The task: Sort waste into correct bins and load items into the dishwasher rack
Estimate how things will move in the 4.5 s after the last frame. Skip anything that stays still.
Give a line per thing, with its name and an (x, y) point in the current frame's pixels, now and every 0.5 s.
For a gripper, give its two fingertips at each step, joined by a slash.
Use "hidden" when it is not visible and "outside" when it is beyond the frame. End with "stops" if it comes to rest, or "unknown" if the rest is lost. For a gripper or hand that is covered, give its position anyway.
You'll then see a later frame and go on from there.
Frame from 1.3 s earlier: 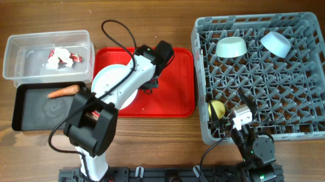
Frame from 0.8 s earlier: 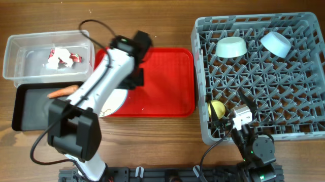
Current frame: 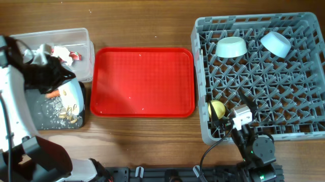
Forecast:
light blue plate: (71, 90) (56, 96) (124, 65) (207, 31) (211, 61) (217, 62) stops
robot's left gripper: (75, 76)/(75, 76) (43, 89)/(43, 89) (104, 62)/(104, 62) (213, 36)/(213, 36) (195, 44)/(207, 32) (171, 25)/(180, 20) (74, 64)/(96, 52) (67, 95)/(93, 91) (85, 98)/(107, 95) (85, 98)/(107, 95)

